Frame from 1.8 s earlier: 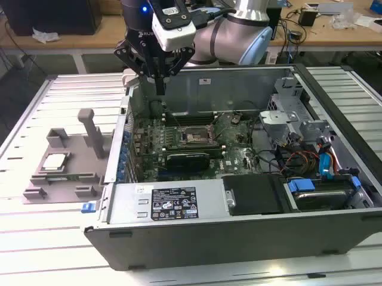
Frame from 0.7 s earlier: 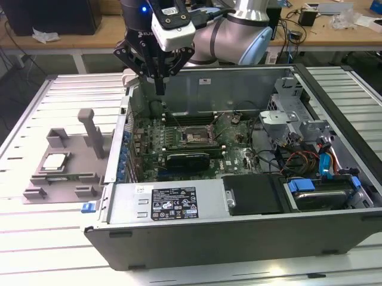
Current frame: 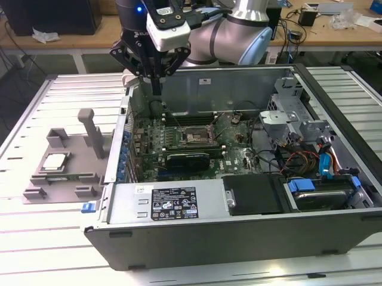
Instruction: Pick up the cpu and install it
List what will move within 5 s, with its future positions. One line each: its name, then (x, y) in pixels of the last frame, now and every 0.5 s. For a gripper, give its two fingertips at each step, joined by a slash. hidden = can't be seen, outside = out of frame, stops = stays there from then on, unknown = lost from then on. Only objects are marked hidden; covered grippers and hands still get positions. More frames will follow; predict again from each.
gripper: (159, 93)/(159, 93) (153, 93)/(153, 93) (148, 93)/(148, 93) (138, 93)/(138, 93) (127, 93)/(127, 93) (117, 93)/(116, 93) (107, 93)/(107, 93) (98, 92)/(98, 92) (92, 92)/(92, 92) (87, 93)/(86, 93) (81, 94)/(81, 94)

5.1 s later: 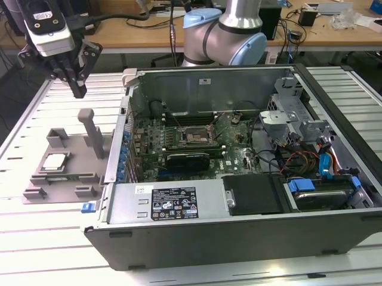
gripper: (81, 94)/(80, 94) (77, 95)/(76, 95) (69, 97)/(69, 97) (61, 99)/(61, 99) (56, 102)/(56, 102) (53, 105)/(52, 105) (52, 109)/(51, 109) (50, 112)/(49, 112) (47, 115)/(47, 115) (45, 118)/(45, 118) (45, 118)/(44, 118)

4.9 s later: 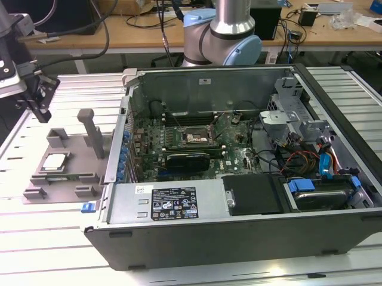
gripper: (45, 118)/(45, 118) (45, 119)/(44, 119) (44, 119)/(44, 119) (44, 119)/(43, 119) (43, 120)/(43, 120) (42, 122)/(42, 122) (41, 123)/(41, 123) (41, 126)/(41, 126) (43, 130)/(43, 130) (43, 134)/(43, 134) (43, 137)/(43, 137)

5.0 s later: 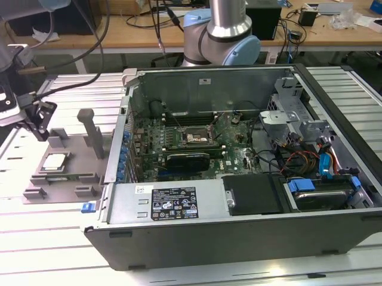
gripper: (43, 137)/(43, 137) (43, 140)/(43, 140) (46, 145)/(46, 145) (48, 148)/(48, 148) (50, 152)/(50, 152) (51, 153)/(51, 153) (52, 154)/(51, 154) (54, 154)/(48, 154) (62, 153)/(40, 154) (63, 154)/(39, 155) (64, 156)/(40, 157)

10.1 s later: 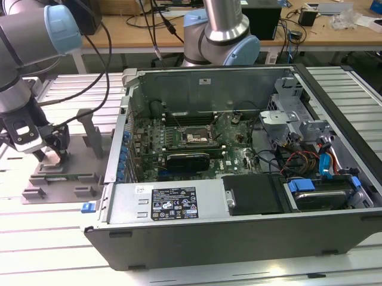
square silver CPU: (51, 158) (50, 157) (49, 155) (47, 153) (46, 152) (45, 150) (43, 147) (41, 144) (39, 141) (37, 138) (35, 135)
gripper: (61, 156)/(42, 157) (60, 154)/(41, 155) (60, 153)/(40, 154) (59, 152)/(39, 153) (58, 150)/(38, 151) (56, 148)/(37, 149) (54, 144)/(34, 145) (53, 142)/(33, 143) (51, 138)/(30, 139) (49, 135)/(28, 136) (47, 133)/(26, 133)

